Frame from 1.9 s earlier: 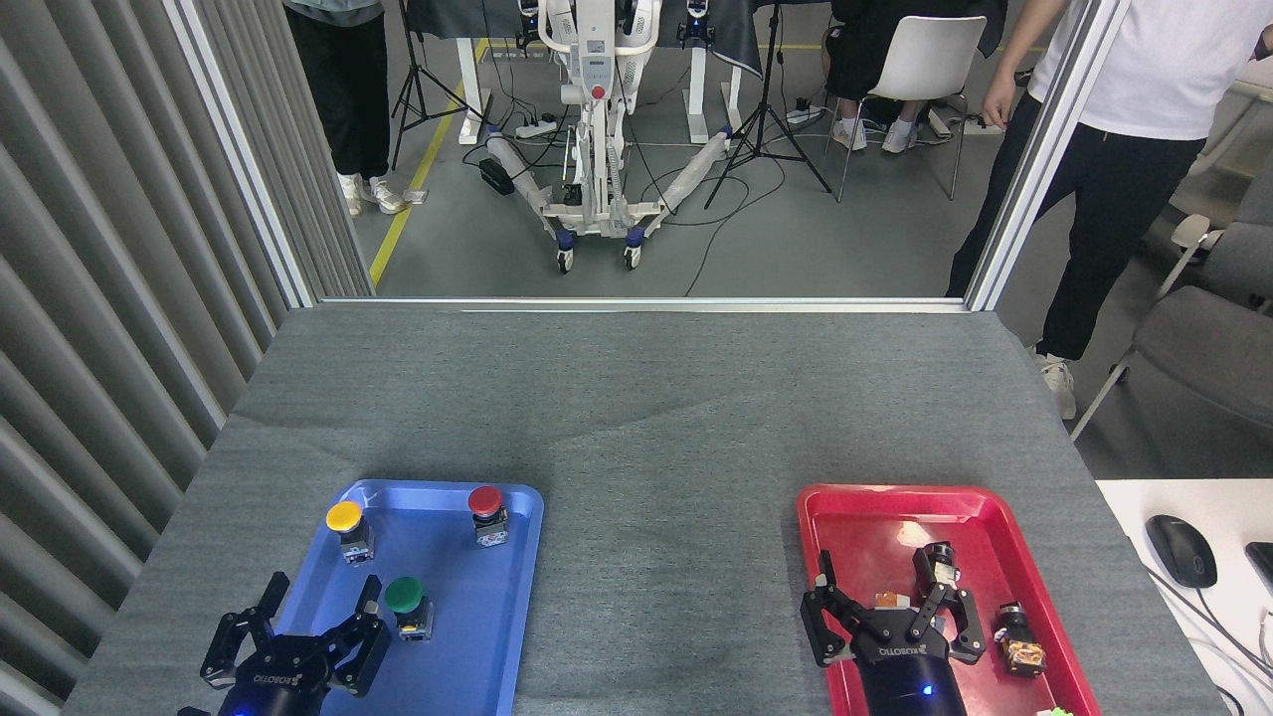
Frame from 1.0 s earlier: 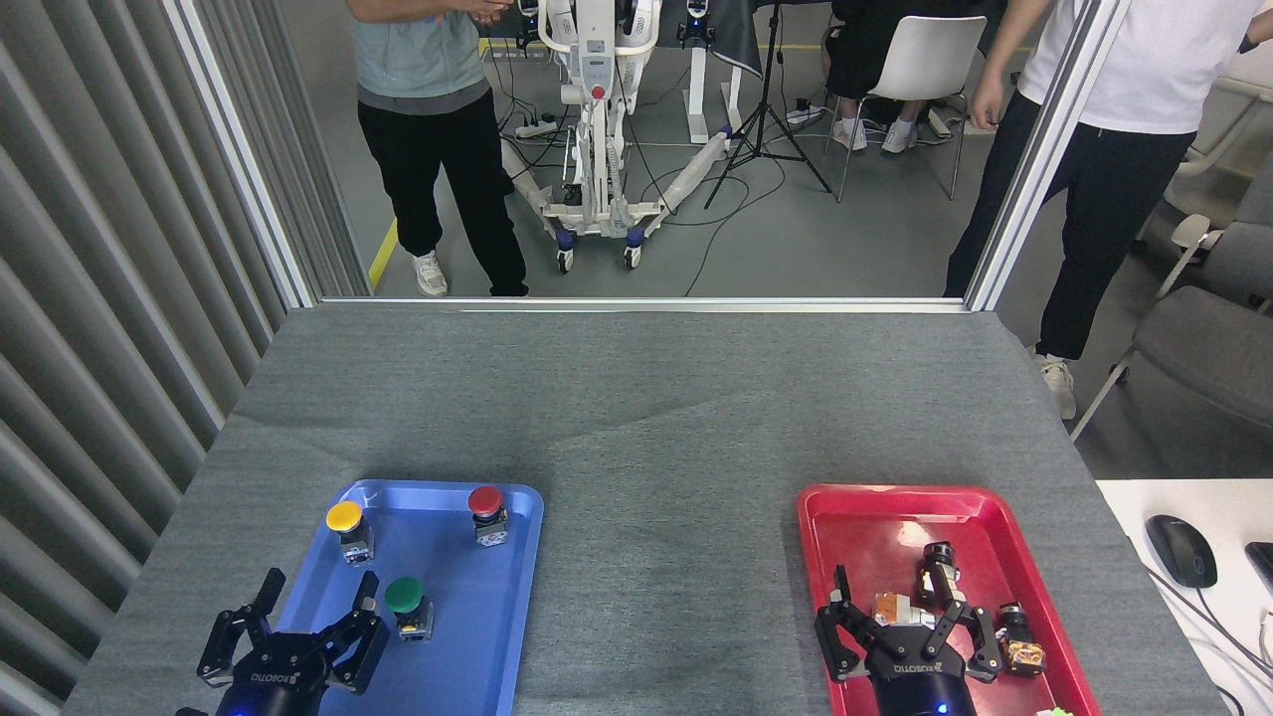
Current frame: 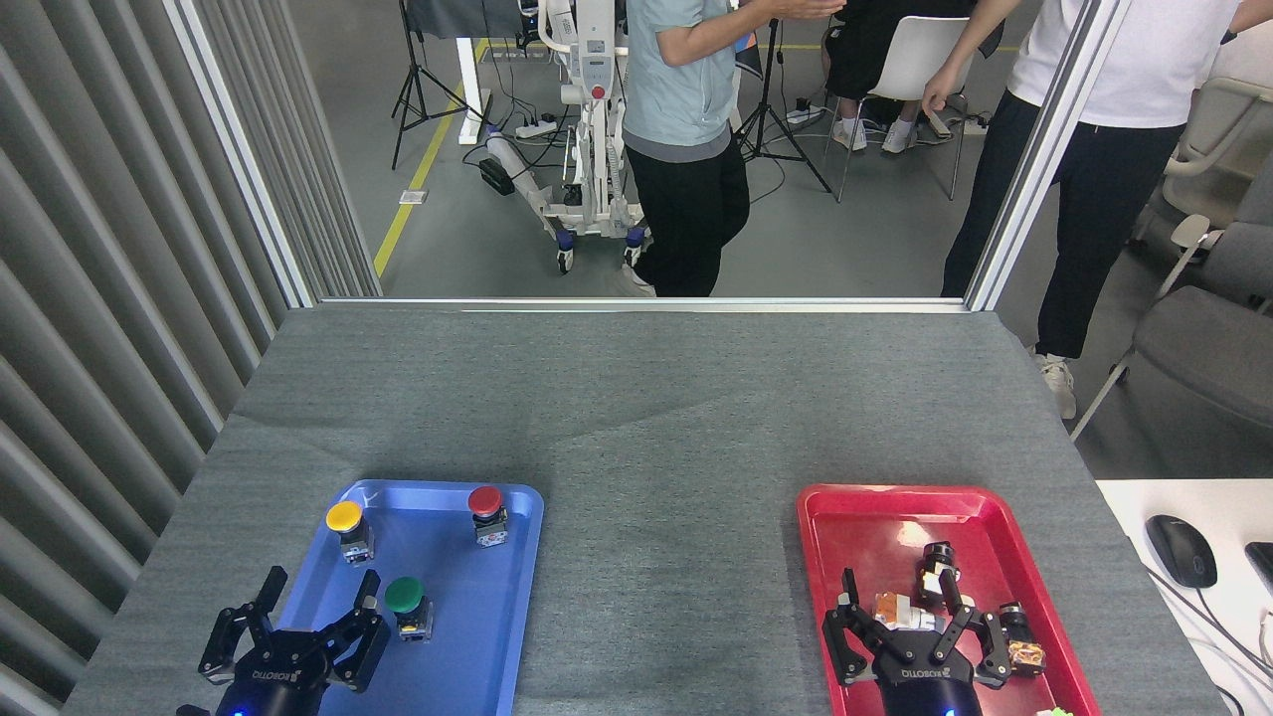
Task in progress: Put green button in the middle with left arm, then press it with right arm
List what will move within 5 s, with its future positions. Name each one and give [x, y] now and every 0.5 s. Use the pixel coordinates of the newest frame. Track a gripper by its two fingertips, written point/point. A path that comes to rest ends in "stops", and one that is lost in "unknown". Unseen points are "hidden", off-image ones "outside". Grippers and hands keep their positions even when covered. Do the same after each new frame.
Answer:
green push button: [410, 609] [410, 609] [410, 609] [410, 609] [410, 609] [410, 609] [410, 609] [401, 607] [409, 588] [531, 552] [628, 568]
robot's left gripper: [281, 562]/[367, 564] [282, 562]/[368, 565] [285, 564]/[370, 567] [302, 581]/[385, 584] [355, 605]/[435, 611] [367, 611]/[441, 615] [375, 600]/[435, 602] [374, 601]/[417, 601] [396, 592]/[415, 594] [529, 521]/[540, 526] [641, 552]/[651, 560]

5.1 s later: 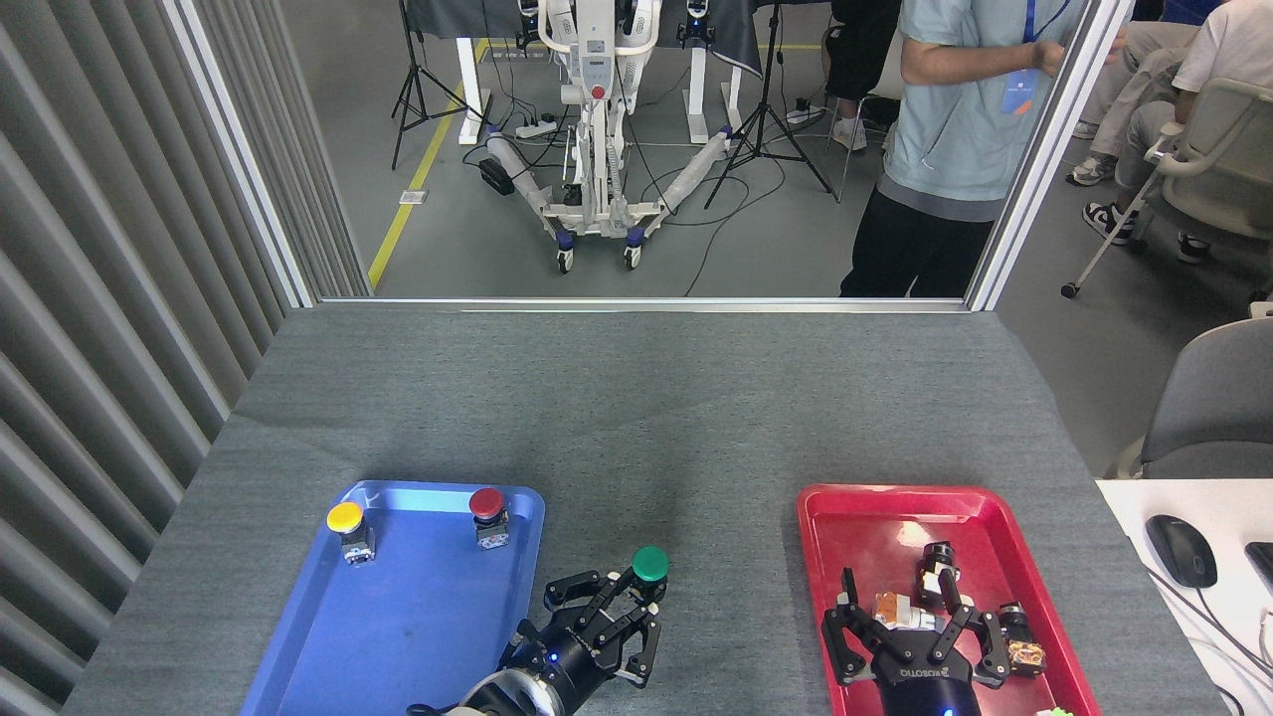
robot's left gripper: [648, 565]/[659, 572] [640, 579]/[680, 612] [628, 570]/[690, 620] [402, 551]/[484, 566] [306, 562]/[392, 560] stops
robot's right gripper: [939, 570]/[849, 571] [939, 571]/[849, 571] [939, 571]/[849, 572] [914, 565]/[851, 567] [825, 560]/[807, 563] [754, 545]/[747, 547] [679, 544]/[678, 545] [651, 571]/[649, 572] [657, 585]/[655, 586] [692, 533]/[659, 543] [844, 545]/[759, 552]

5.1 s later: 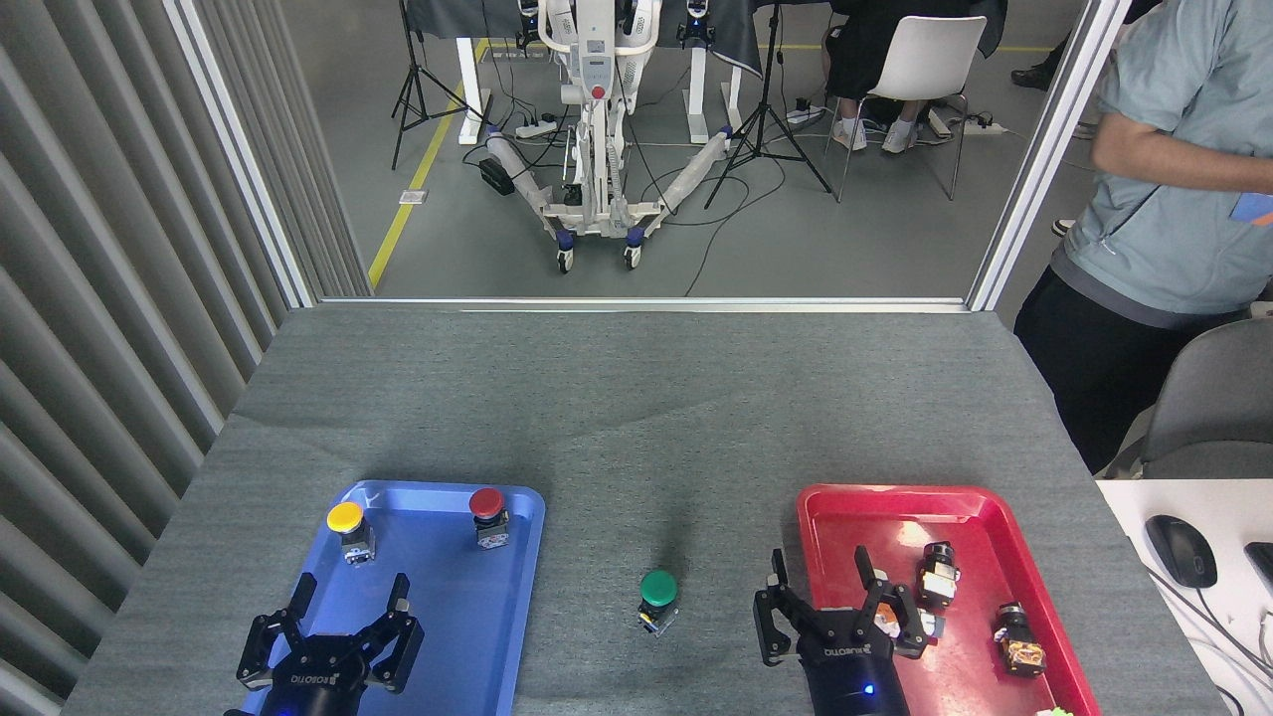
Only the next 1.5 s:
robot's right gripper: [862, 551]/[776, 556] [926, 558]/[836, 559] [941, 570]/[848, 571] unknown

